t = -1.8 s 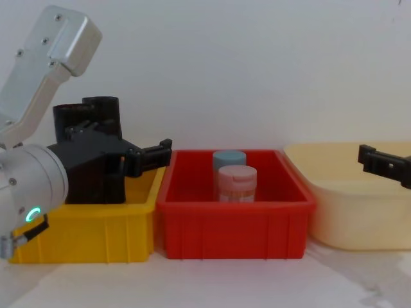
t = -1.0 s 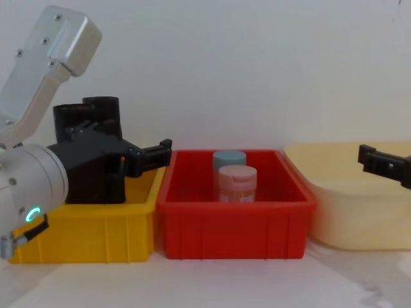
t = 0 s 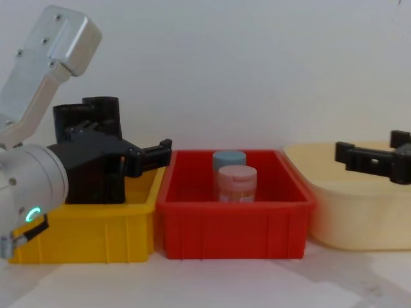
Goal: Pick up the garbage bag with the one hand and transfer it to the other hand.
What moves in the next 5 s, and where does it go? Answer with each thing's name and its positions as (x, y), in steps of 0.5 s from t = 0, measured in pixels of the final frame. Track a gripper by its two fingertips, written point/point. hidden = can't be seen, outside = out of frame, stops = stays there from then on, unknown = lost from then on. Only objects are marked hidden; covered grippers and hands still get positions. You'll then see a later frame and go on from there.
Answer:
pink-lidded toothpick jar: (237, 199) (237, 199) (237, 199) (237, 199) (237, 199) (237, 199) (237, 199) (236, 197) (239, 181) (276, 111) (342, 71)
robot's right gripper: (341, 150)/(393, 135) (294, 162)/(342, 143) (257, 182)/(300, 159) (229, 176)/(271, 153) (218, 178)/(258, 154) (214, 184)/(252, 160) (213, 196)/(250, 172) (220, 197)/(244, 180) (222, 183)/(247, 166) (252, 100)/(280, 87) (331, 50)/(364, 38)

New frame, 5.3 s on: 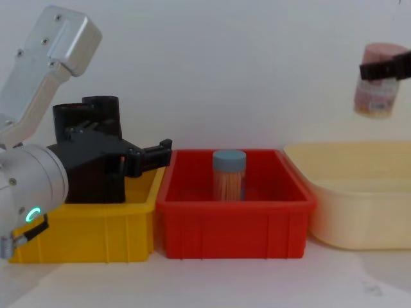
pink-lidded toothpick jar: (380, 80) (375, 142) (385, 187) stops
robot's left gripper: (117, 121)/(171, 141) (118, 121)/(171, 141) (118, 121)/(171, 141) (117, 121)/(171, 141) (120, 122)/(174, 143) (131, 128)/(182, 148) (107, 132)/(161, 150) (65, 128)/(123, 143) (44, 130)/(102, 144) (45, 127)/(100, 141) (55, 129)/(104, 141)
robot's right gripper: (363, 71)/(396, 58) (358, 132)/(389, 120) (346, 161)/(389, 142) (345, 157)/(389, 138) (348, 139)/(394, 122) (350, 134)/(396, 117) stops

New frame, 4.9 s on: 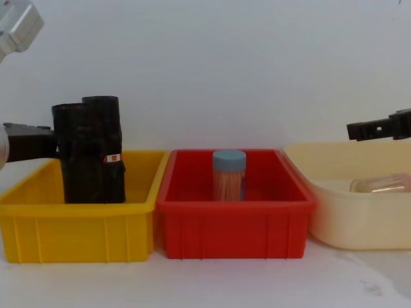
black garbage bag roll: (79, 166) (77, 165) (79, 159) (91, 121) (117, 70) (160, 71) (203, 72) (216, 68) (223, 66) stops
robot's left gripper: (53, 129)/(104, 141) (67, 133)/(97, 140) (72, 134)/(96, 139) (82, 89)/(106, 94) (100, 34)/(124, 37) (146, 36)/(169, 38) (194, 40)/(216, 42) (210, 35)/(232, 36) (215, 33)/(237, 34) stops
robot's right gripper: (350, 131)/(397, 115) (350, 131)/(397, 115) (350, 131)/(397, 115) (350, 131)/(397, 115) (350, 131)/(397, 115) (350, 131)/(397, 115) (350, 131)/(397, 115) (332, 129)/(376, 114) (280, 115)/(320, 101) (244, 101)/(282, 88) (221, 97)/(257, 85)

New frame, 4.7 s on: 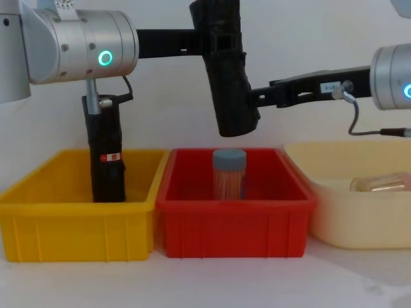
pink-lidded toothpick jar: (385, 187) (385, 187) (385, 187) (385, 187) (385, 187) (385, 187) (385, 187) (385, 187) (387, 188) (391, 189) (393, 189)
black garbage bag roll: (225, 65) (225, 65) (226, 65) (228, 65) (230, 65) (252, 72) (293, 79) (351, 84) (386, 139) (409, 171) (410, 169)
robot's left gripper: (216, 32)/(238, 33) (216, 32)/(239, 33) (216, 32)/(239, 33) (217, 32)/(239, 33) (214, 32)/(242, 33) (204, 32)/(252, 33) stops
robot's right gripper: (231, 101)/(268, 88) (216, 97)/(251, 85) (205, 106)/(239, 95) (205, 109)/(228, 101) (209, 108)/(226, 102) (229, 110)/(248, 105) (278, 113)/(298, 107) (337, 115)/(359, 109) (387, 143)/outside (401, 159)/outside (407, 164)/outside

